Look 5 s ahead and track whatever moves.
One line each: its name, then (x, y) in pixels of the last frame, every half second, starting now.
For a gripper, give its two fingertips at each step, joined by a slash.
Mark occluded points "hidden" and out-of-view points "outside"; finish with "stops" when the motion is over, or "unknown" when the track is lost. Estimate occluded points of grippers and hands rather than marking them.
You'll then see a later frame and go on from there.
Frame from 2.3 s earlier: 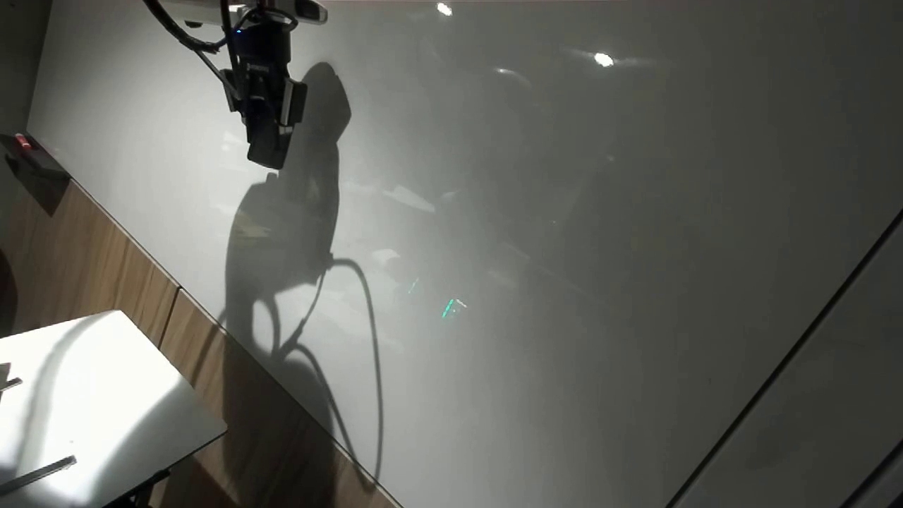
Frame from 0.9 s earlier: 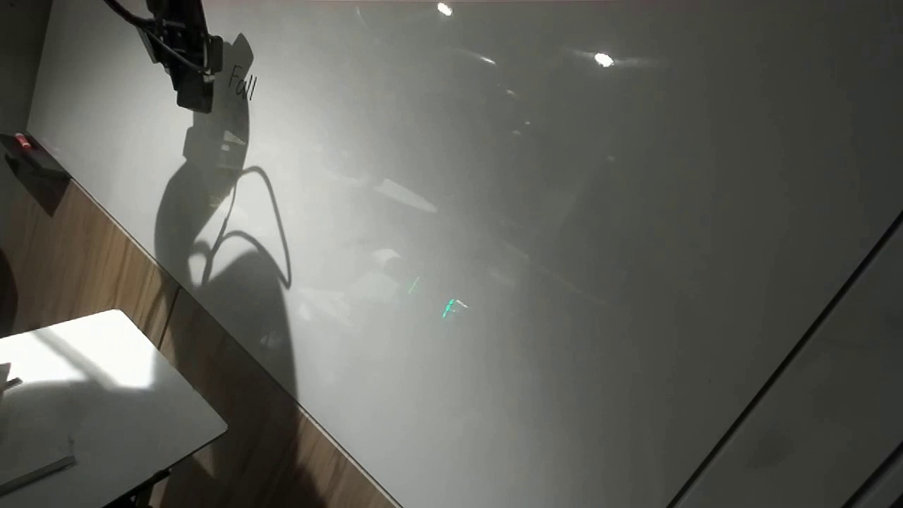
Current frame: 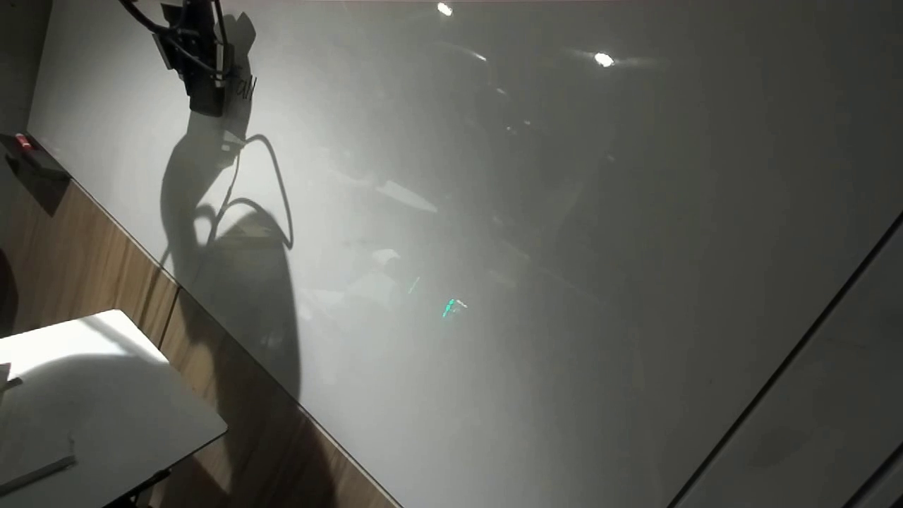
black whiteboard eraser: (210, 85) (229, 96) (243, 110) (265, 128) (251, 122) (203, 99) (161, 74) (171, 75) (201, 85) (222, 97) (241, 110)
gripper: (217, 100)/(193, 96) (232, 108)/(210, 104) (250, 124)/(228, 121) (276, 147)/(254, 144) (267, 141)/(244, 138) (208, 112)/(184, 108) (160, 79)/(133, 74) (179, 85)/(154, 81) (211, 102)/(188, 99) (221, 105)/(198, 103) (245, 120)/(222, 120)

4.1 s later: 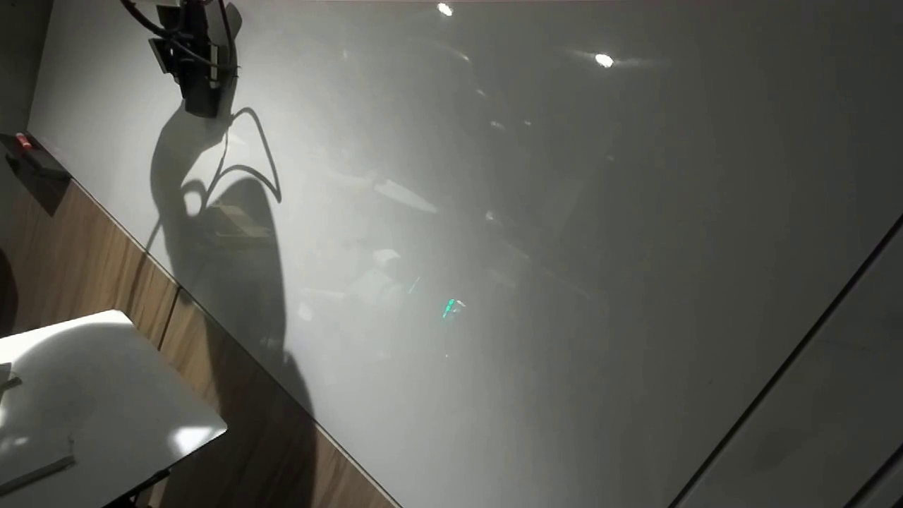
black whiteboard eraser: (205, 86) (224, 99) (244, 111) (250, 117) (218, 99) (208, 92) (199, 94) (200, 95) (201, 96) (218, 89) (228, 88)
gripper: (212, 102)/(189, 99) (223, 106)/(200, 105) (249, 122)/(226, 122) (267, 139)/(243, 137) (218, 104)/(190, 98) (223, 107)/(195, 98) (185, 91)/(155, 83) (155, 78)/(126, 72) (205, 113)/(179, 109) (226, 102)/(202, 98) (236, 103)/(212, 100)

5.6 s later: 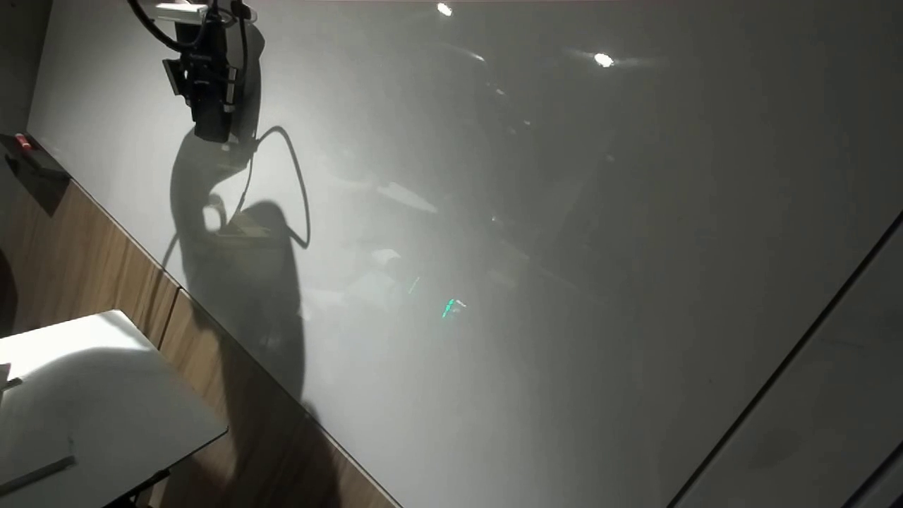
black whiteboard eraser: (216, 109) (214, 113) (216, 105) (218, 99) (223, 85) (227, 82) (218, 115) (233, 135) (205, 164) (158, 237) (123, 298)
gripper: (224, 126)/(199, 122) (221, 132)/(196, 128) (220, 123)/(195, 120) (226, 117)/(202, 114) (231, 100)/(207, 97) (236, 94)/(212, 91) (225, 135)/(201, 133) (242, 150)/(218, 149) (218, 173)/(192, 169) (170, 257)/(145, 250) (113, 325)/(90, 312)

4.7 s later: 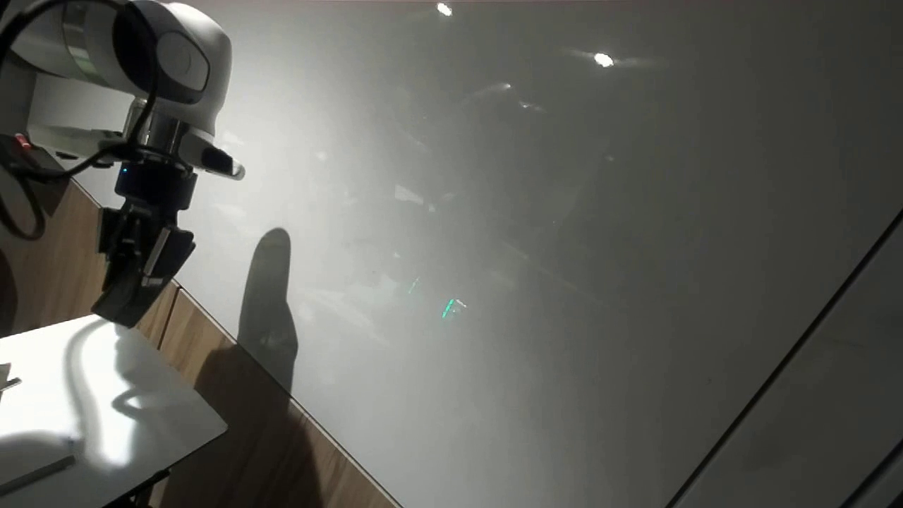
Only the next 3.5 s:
black whiteboard eraser: (137, 282) (112, 312) (90, 337) (84, 353) (88, 361) stops
gripper: (142, 302)/(118, 291) (107, 335)/(84, 321) (88, 364)/(66, 347) (84, 371)/(60, 353) (103, 364)/(66, 336) (156, 296)/(121, 264) (190, 199)/(139, 169) (175, 178)/(118, 146)

